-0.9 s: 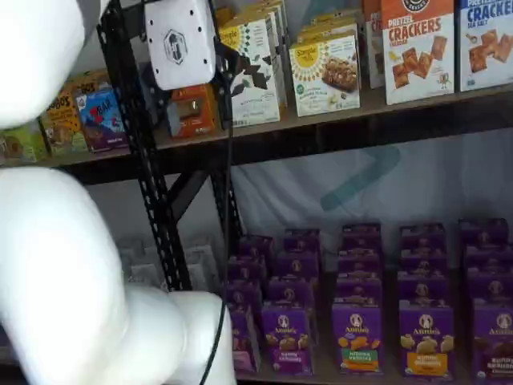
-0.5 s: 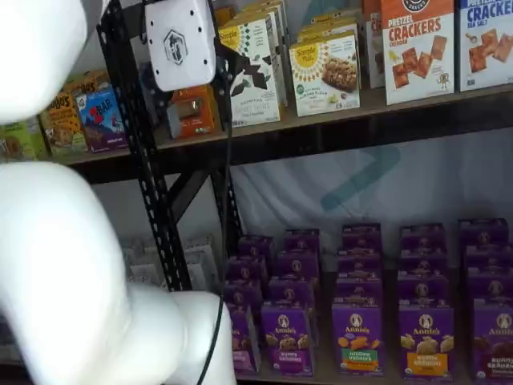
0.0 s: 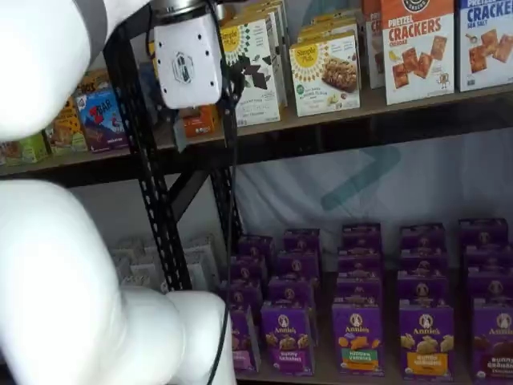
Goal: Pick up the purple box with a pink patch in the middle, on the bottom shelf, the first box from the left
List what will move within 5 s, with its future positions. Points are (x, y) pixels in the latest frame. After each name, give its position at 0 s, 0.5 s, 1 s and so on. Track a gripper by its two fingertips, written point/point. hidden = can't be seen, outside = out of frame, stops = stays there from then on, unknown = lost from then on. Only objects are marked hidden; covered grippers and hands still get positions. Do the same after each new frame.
gripper: (183, 145)/(228, 141) (189, 181)/(232, 181) (199, 213)/(239, 214) (201, 247)/(239, 250) (205, 268)/(240, 272) (208, 283)/(243, 286) (214, 294)/(247, 297) (220, 306)/(252, 308) (223, 306)/(254, 308) (221, 302)/(251, 304) (222, 301)/(251, 301)

